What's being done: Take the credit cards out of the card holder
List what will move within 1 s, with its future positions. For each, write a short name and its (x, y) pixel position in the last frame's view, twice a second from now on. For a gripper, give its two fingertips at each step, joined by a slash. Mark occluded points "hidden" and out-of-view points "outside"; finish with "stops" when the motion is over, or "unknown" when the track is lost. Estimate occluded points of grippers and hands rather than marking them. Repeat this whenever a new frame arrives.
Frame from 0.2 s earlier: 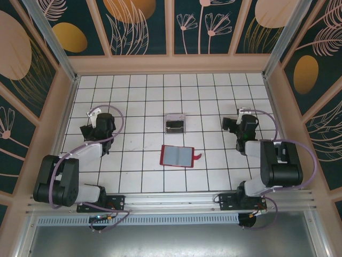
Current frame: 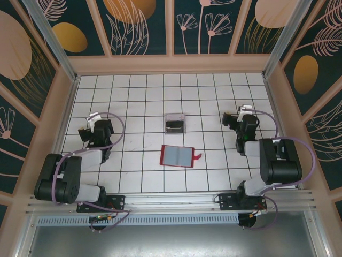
left gripper: (82, 128)/(107, 120) (83, 123)/(108, 114) (83, 123)/(110, 114)

